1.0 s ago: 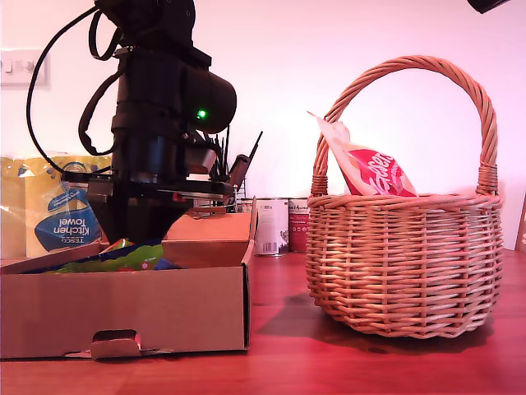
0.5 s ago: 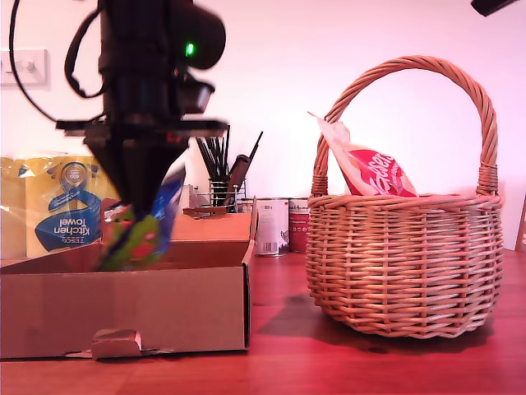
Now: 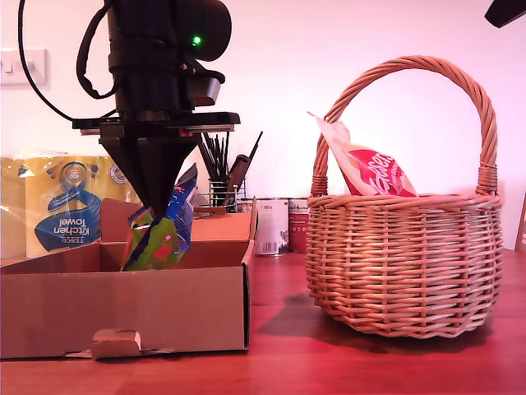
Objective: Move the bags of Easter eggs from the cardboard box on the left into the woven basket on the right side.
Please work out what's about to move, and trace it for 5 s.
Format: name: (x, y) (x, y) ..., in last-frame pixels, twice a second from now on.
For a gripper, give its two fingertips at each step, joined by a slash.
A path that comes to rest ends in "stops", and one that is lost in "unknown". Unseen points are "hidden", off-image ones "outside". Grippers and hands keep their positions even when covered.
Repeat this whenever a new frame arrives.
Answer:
blue and green mini eggs bag: (162, 230) (181, 275) (186, 281) (187, 281) (186, 281) (194, 281) (202, 281) (215, 279) (212, 278) (211, 234) (220, 173)
open cardboard box: (125, 286) (123, 287) (123, 287) (123, 287) (123, 287) (130, 288) (138, 288) (152, 288) (152, 289) (149, 288) (147, 288)
left gripper: (157, 219)/(163, 219) (159, 218)/(165, 218) (141, 220)/(169, 220) (129, 229)/(176, 218) (142, 254)/(188, 244) (150, 271)/(200, 259) (158, 288)/(212, 275) (185, 293)/(211, 285) (192, 290)/(202, 286) (194, 229)/(202, 226) (202, 151)/(208, 148)
right gripper: (486, 17)/(497, 27) (473, 12)/(485, 22) (474, 16)/(486, 26) (475, 17)/(487, 28) (469, 12)/(481, 23) (465, 9)/(477, 20) (461, 5)/(473, 16) (459, 4)/(471, 15) (461, 5)/(473, 15) (471, 10)/(482, 20) (480, 15)/(490, 24)

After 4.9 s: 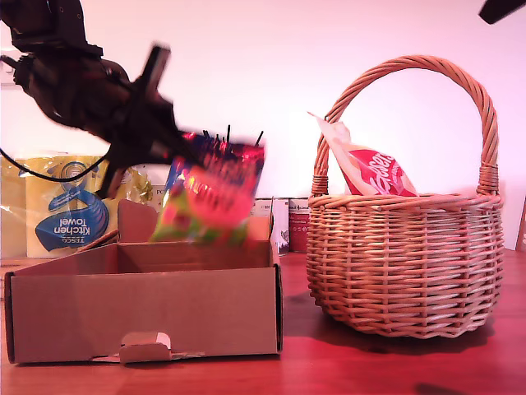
blue and green mini eggs bag: (211, 190) (254, 104) (317, 72) (394, 126) (425, 142) (410, 156) (413, 163) stops
red and white Maltesers bag: (373, 179) (373, 179) (373, 179) (358, 184) (350, 186) stops
left gripper: (197, 168)/(204, 165) (220, 81)/(225, 77) (296, 45)/(303, 39) (390, 100)/(396, 95) (408, 125)/(415, 123) (401, 145)/(408, 142) (398, 154)/(422, 146) (353, 137)/(373, 130) (297, 114)/(310, 109) (236, 87)/(244, 83) (167, 54)/(175, 48)

